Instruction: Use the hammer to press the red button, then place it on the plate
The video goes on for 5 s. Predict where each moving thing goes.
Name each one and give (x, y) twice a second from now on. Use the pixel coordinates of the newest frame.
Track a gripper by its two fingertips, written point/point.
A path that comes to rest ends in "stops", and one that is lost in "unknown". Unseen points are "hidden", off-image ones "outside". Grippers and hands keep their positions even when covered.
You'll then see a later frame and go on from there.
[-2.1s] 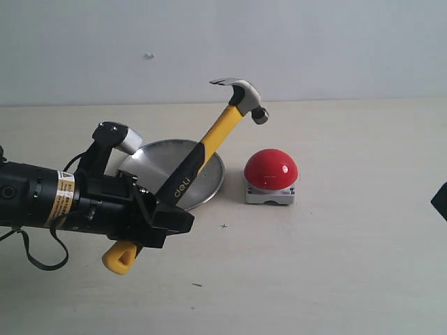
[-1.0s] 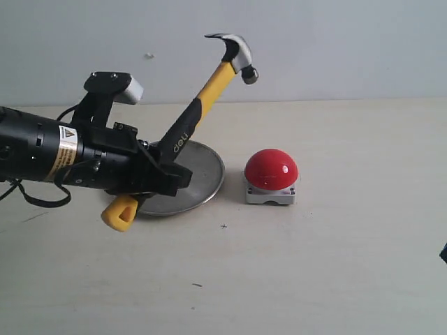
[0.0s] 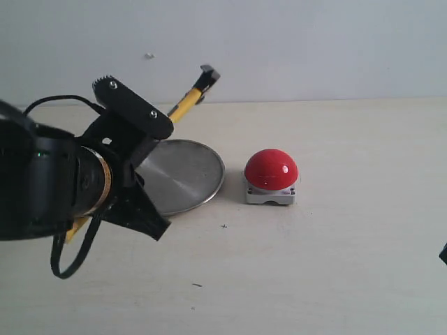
yellow and black hammer: (140, 154) (216, 165) (229, 179) (223, 171) (217, 163) (216, 151) (220, 132) (225, 112) (207, 115) (174, 133) (141, 151)
robot's left gripper: (117, 174)/(134, 187) (200, 198)/(218, 208) (216, 213)/(233, 222) (217, 213)/(235, 222) (222, 222)/(240, 231) (203, 157)/(222, 163) (210, 127)/(230, 133) (224, 159)/(241, 165) (200, 182)/(214, 184) (159, 169)/(171, 164) (155, 176)/(167, 169)

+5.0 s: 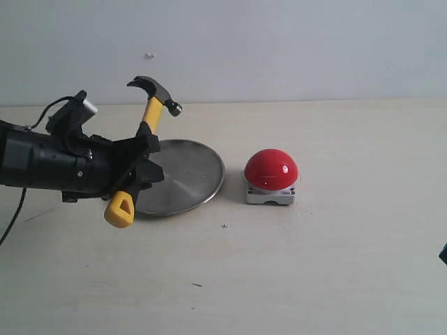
yellow and black hammer: (141, 151) (147, 158) (153, 162) (159, 166) (160, 167) (160, 167) (172, 174) stops
robot's left gripper: (155, 176)/(167, 169) (173, 185)/(184, 178) (176, 185)/(187, 178) (172, 190)/(183, 183) (174, 191)/(185, 183) (174, 191)/(185, 183) (173, 192)/(192, 178) (181, 172)/(183, 171) (141, 141)/(141, 141) outside outside

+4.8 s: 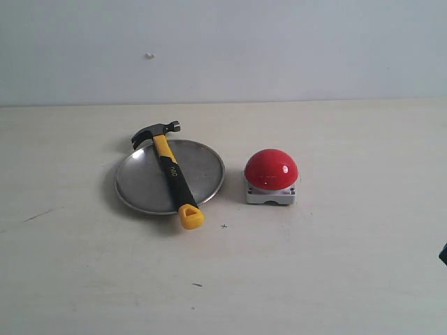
robot's right gripper: (444, 249)/(444, 249) (444, 249)/(444, 249) (443, 250)/(443, 249) (443, 250)/(443, 249) (443, 250)/(443, 249) (443, 250)/(443, 249) (443, 250)/(443, 249) outside outside stops

